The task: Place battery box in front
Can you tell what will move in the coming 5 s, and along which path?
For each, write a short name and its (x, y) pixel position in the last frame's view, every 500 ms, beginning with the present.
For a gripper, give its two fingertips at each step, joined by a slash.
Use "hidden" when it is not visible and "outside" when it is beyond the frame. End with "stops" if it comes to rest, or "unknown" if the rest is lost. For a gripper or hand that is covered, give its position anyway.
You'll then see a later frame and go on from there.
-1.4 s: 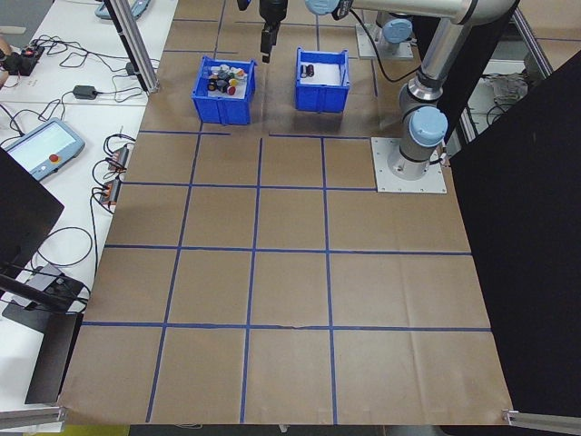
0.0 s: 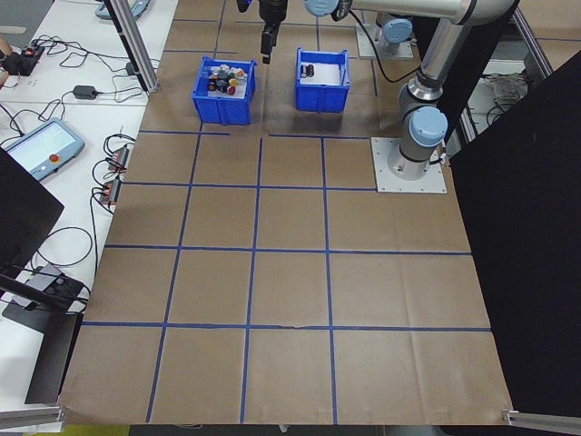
left gripper: outside outside outside (258, 22)/(248, 8) (273, 53)/(253, 45) (274, 68)/(250, 63) (271, 80)/(246, 77) (265, 83)/(241, 80) (260, 86)/(236, 82) (255, 86)/(236, 82) (251, 83)/(238, 81)
right gripper: (266, 64)/(267, 52) (285, 67)/(280, 54) (304, 70)/(293, 57) (322, 73)/(306, 59) (347, 64)/(323, 57) (355, 64)/(331, 59) (361, 65)/(337, 63) (359, 68)/(337, 67) (357, 72)/(335, 71) (355, 72)/(338, 71) (353, 70)/(342, 70)

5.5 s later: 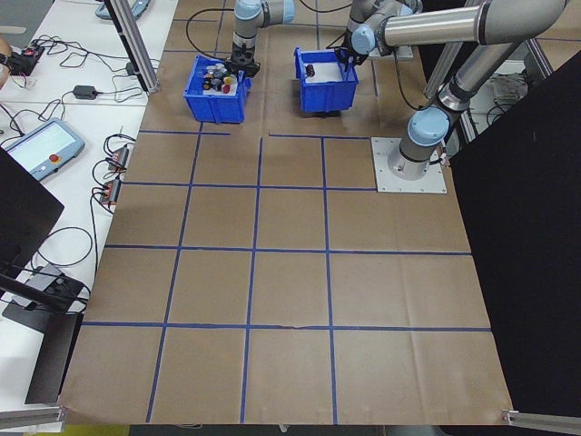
blue bin with batteries: (326, 80) (314, 88) (301, 97) (278, 102) (250, 99) (230, 88) (224, 83) (225, 81) stops
blue bin with colourful buttons: (217, 90) (216, 62) (215, 34) (223, 12) (233, 2) hidden (270, 2) (274, 2) (281, 3) (289, 6) (297, 13)
left gripper: (247, 81)/(241, 80) (245, 52)/(240, 51) (244, 23)/(239, 22) outside outside outside outside outside outside outside (322, 5)/(319, 5)
right gripper: (351, 69)/(346, 69) (341, 77)/(336, 77) (332, 86)/(327, 85) (309, 94)/(304, 92) (279, 93)/(274, 92) (257, 81)/(253, 80) (249, 75)/(245, 74) (250, 73)/(245, 72) (253, 72)/(248, 71) (256, 71)/(247, 69) (262, 71)/(242, 66)

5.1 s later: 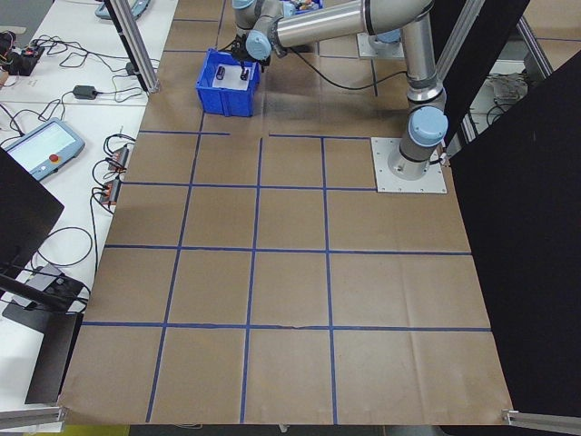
blue bin with colourful buttons: (300, 15) (304, 26) (308, 37) (305, 49) (304, 61) (305, 71) (305, 73) stops
left gripper: (322, 5)/(319, 5) (327, 16)/(323, 16) (332, 26)/(328, 26) (331, 36)/(327, 36) (331, 47)/(326, 47) (334, 54)/(326, 54) (337, 48)/(324, 47) (341, 43)/(321, 41) outside outside outside
right gripper: (263, 71)/(241, 65) (256, 69)/(228, 51) (250, 67)/(218, 39) (255, 71)/(240, 50) (265, 76)/(262, 60) (278, 81)/(277, 68) stops

